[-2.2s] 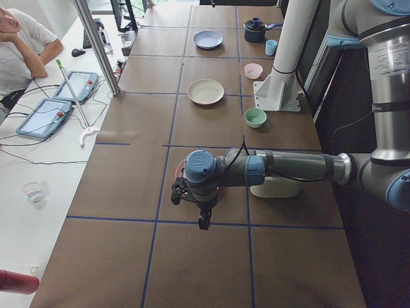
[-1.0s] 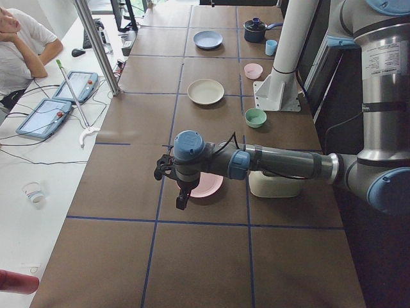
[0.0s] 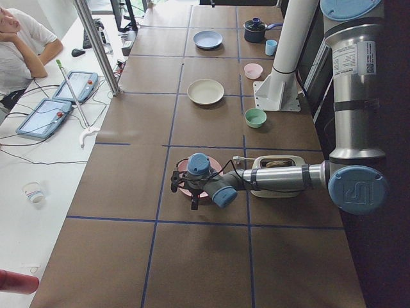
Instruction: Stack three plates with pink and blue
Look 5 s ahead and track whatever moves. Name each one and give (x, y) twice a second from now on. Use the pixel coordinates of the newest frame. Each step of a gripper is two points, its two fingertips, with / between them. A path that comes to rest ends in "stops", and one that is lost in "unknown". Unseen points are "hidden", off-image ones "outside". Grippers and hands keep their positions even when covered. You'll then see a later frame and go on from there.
pink plate: (199, 177) (200, 174) (201, 170) (199, 136) (196, 102) (197, 87) (200, 88) (204, 90) stops
robot's left gripper: (195, 206)/(197, 188) (197, 204)/(198, 191) (199, 191)/(199, 189) (190, 152)/(190, 151) (189, 111)/(189, 110) (204, 100)/(204, 99) (209, 103)/(208, 98) (197, 115)/(198, 102) (179, 143)/(187, 129) (186, 197)/(195, 178) (202, 227)/(208, 203)
robot's right gripper: (215, 11)/(214, 6) (215, 11)/(214, 6) (215, 11)/(214, 6) (215, 11)/(214, 6) (215, 11)/(214, 6) (215, 11)/(214, 6) (215, 11)/(214, 6) (214, 10)/(213, 6) (211, 10)/(210, 5) (208, 9)/(206, 5) (206, 18)/(206, 14)

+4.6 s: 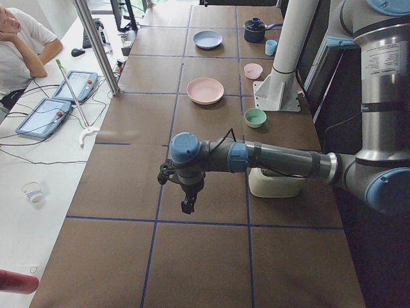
blue plate: (208, 39) (208, 39) (208, 39) (208, 39) (206, 39) (201, 40) (197, 51) (204, 69) (209, 84) (207, 86) (206, 88)
robot's left gripper: (192, 210)/(200, 188) (202, 227)/(209, 204) stops
robot's right gripper: (208, 10)/(206, 6) (206, 21)/(206, 17) (208, 34)/(209, 30) (210, 38)/(210, 35) (210, 37)/(210, 37) (205, 36)/(205, 36) (201, 48)/(201, 48) (207, 66)/(208, 66) (212, 76)/(212, 76) (209, 77)/(210, 76) (198, 64)/(201, 59)

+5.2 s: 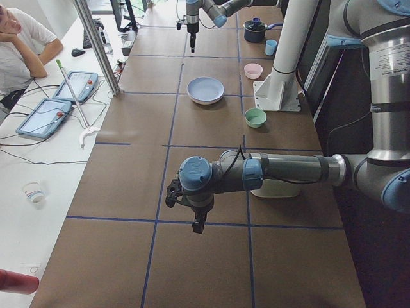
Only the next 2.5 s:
robot's right gripper: (194, 55)/(195, 49) (194, 27)/(192, 21) (209, 10)/(206, 5) (216, 7)/(214, 2) stops

